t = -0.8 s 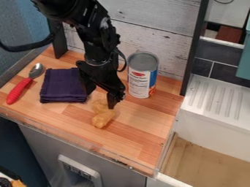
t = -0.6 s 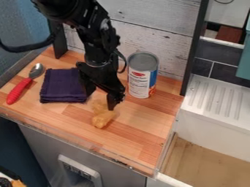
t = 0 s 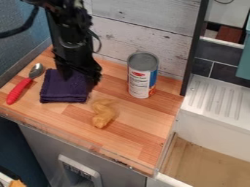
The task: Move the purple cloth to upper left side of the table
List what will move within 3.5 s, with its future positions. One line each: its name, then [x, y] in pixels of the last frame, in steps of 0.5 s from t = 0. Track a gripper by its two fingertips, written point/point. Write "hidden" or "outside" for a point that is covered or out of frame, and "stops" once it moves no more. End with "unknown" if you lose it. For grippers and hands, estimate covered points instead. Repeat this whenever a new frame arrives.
folded purple cloth: [65, 85] [65, 85] [65, 85] [66, 83] [69, 76] [74, 70] [75, 68] [76, 67]
black robot gripper: [66, 80]/[89, 92] [50, 79]/[74, 86] [45, 86]/[68, 92] [45, 89]/[66, 94] [49, 81]/[70, 86] [55, 73]/[75, 79] [57, 71]/[77, 77] [58, 70]/[78, 75]

